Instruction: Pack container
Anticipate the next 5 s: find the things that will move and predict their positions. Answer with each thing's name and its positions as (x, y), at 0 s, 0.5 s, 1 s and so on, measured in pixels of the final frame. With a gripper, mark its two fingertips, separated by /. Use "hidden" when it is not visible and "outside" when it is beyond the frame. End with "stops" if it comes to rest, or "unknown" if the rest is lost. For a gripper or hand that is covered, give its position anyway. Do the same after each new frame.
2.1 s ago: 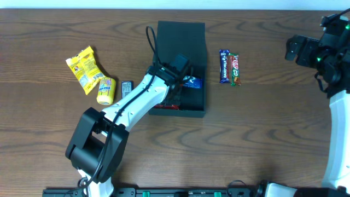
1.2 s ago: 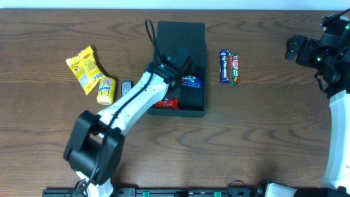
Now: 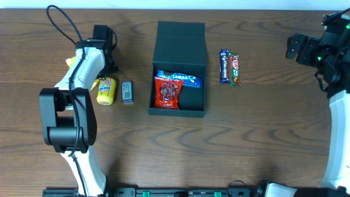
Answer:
yellow snack bag: (85, 70) (84, 70) (84, 70) (113, 46) (160, 42) hidden hidden hidden hidden (170, 89) (169, 89)
robot's left gripper: (83, 80)/(104, 71) (84, 81)/(95, 76) (87, 80)/(88, 80) (104, 49)/(105, 48) (171, 71)/(172, 71) (167, 91)/(167, 91) (163, 92)/(164, 92) (162, 90)/(162, 90) (150, 91)/(171, 86) (125, 69)/(149, 55) (104, 38)/(132, 39)
robot's right gripper: (288, 40)/(319, 46) (288, 40)/(318, 48) (288, 40)/(318, 48) (294, 38)/(325, 46) (312, 35)/(343, 46) (301, 38)/(329, 48) (295, 47)/(322, 57) (281, 58)/(281, 58) (252, 64)/(252, 64) (224, 70)/(225, 70) (179, 82)/(194, 84)

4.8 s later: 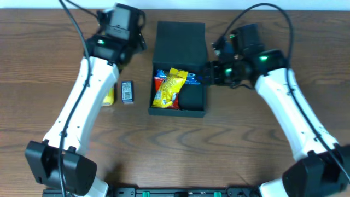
yellow snack bag: (170, 89) (169, 89) (167, 89) (164, 86) stops
robot's left gripper: (107, 46)/(134, 38) (102, 44)/(124, 47) (111, 47)/(131, 51) (112, 49)/(132, 53) (113, 49)/(132, 53) (113, 50)/(132, 53) (113, 50)/(132, 53) (115, 52)/(134, 55) (117, 55)/(135, 58) (117, 55)/(135, 58) (124, 62)/(132, 63)
robot's right gripper: (194, 78)/(211, 79) (162, 84)/(178, 88) (165, 97)/(175, 100) (162, 91)/(164, 91) (152, 90)/(165, 87) (172, 82)/(173, 82) (162, 75)/(162, 75) (158, 95)/(158, 95) (163, 89)/(163, 89) (165, 90)/(165, 90) (170, 84)/(170, 84)

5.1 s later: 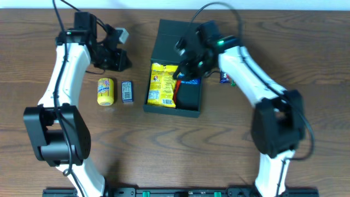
yellow Mentos bottle: (106, 91) (106, 91) (106, 91) (106, 91) (106, 91) (106, 91) (105, 91) (133, 83) (179, 69) (188, 80) (188, 92)
robot's left gripper: (131, 66)/(132, 66) (141, 88)/(141, 88) (150, 94)/(150, 94) (147, 95)/(148, 95) (94, 80)/(112, 81) (92, 89)/(112, 90) (99, 93)/(112, 92) (95, 77)/(108, 76) (165, 57)/(179, 58) (186, 86)/(199, 87) (178, 90)/(198, 93)
robot's right gripper: (176, 76)/(176, 76) (212, 76)/(212, 76) (206, 81)/(206, 81) (208, 79)/(208, 79) (210, 55)/(224, 55) (210, 56)/(224, 56) (210, 58)/(224, 58) (243, 42)/(259, 44) (290, 31)/(311, 36) stops

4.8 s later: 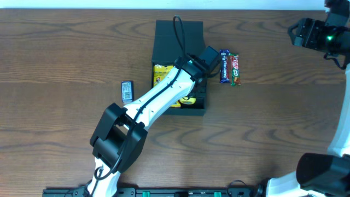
small blue mint tin: (127, 91) (127, 91) (127, 91) (127, 91) (127, 91) (127, 91) (128, 91) (152, 90) (181, 89) (204, 88) (203, 88)
robot's left gripper: (182, 90)/(195, 92) (178, 89)/(198, 93) (138, 55)/(161, 55) (104, 90)/(126, 84) (114, 96)/(134, 90) (118, 91)/(135, 90) (123, 92)/(132, 92) (123, 75)/(132, 75) (185, 72)/(194, 75) (201, 89)/(209, 91) (199, 88)/(207, 89)
robot's right gripper: (289, 29)/(312, 35) (288, 29)/(312, 35) (288, 31)/(312, 36) (287, 33)/(311, 39) (286, 34)/(311, 40) (286, 34)/(311, 40) (286, 34)/(311, 40) (289, 34)/(315, 40) (295, 35)/(325, 43) stops

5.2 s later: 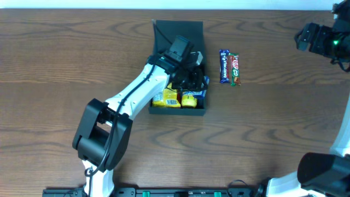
small blue mint tin: (203, 88) (200, 93) stops
green and red chocolate bar: (235, 70) (235, 70) (235, 70) (235, 70) (235, 70) (235, 70) (235, 70) (235, 70) (237, 68) (219, 67) (204, 73)
robot's left gripper: (198, 87)/(206, 87) (190, 90)/(208, 88) (186, 85)/(202, 83) (146, 53)/(172, 57) (133, 52)/(160, 57) (133, 52)/(160, 57) (133, 52)/(160, 58) (133, 52)/(160, 57) (133, 52)/(160, 58) (131, 51)/(157, 57) (111, 49)/(138, 51)
robot's right gripper: (296, 36)/(326, 44) (295, 37)/(326, 45) (295, 37)/(325, 45) (250, 49)/(271, 53) (235, 61)/(246, 63) (230, 65)/(242, 66) (230, 60)/(241, 61) (231, 62)/(240, 63) (236, 66)/(237, 66) (230, 48)/(232, 48) (188, 74)/(189, 74)

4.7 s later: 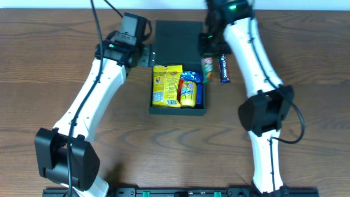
green and red chocolate bar: (207, 66) (203, 78) (199, 91) stops
blue Dairy Milk bar: (224, 66) hidden hidden (224, 66) (224, 66) (224, 66) (222, 66) (223, 63) (219, 65) (186, 89) (186, 91)
robot's left gripper: (120, 50)/(147, 54) (110, 49)/(137, 51) stops
robot's right gripper: (204, 58)/(206, 58) (192, 80)/(193, 80) (191, 78)/(206, 78) (202, 55)/(217, 57) (218, 46)/(230, 49) (216, 56)/(230, 57) (216, 58)/(225, 58) (220, 59)/(222, 59) (215, 51)/(218, 51) (185, 78)/(187, 78) (181, 75)/(198, 77)

